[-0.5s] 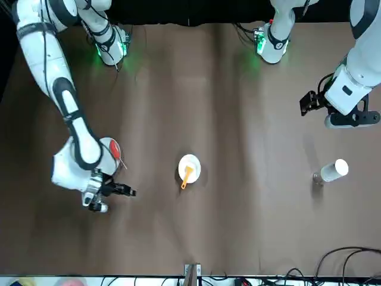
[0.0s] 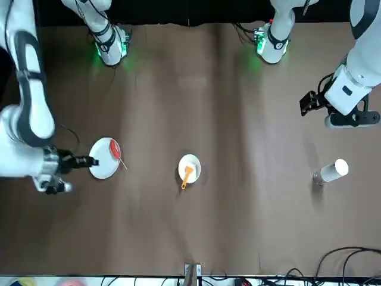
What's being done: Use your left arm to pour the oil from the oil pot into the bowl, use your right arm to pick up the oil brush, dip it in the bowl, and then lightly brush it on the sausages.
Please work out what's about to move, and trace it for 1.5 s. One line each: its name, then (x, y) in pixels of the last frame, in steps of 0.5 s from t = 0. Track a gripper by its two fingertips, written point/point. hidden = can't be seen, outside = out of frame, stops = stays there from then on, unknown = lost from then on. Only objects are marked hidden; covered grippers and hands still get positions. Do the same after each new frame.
left gripper: (98, 164)/(98, 161) (73, 129)/(73, 124) (64, 92)/(64, 88) (66, 82)/(67, 78)

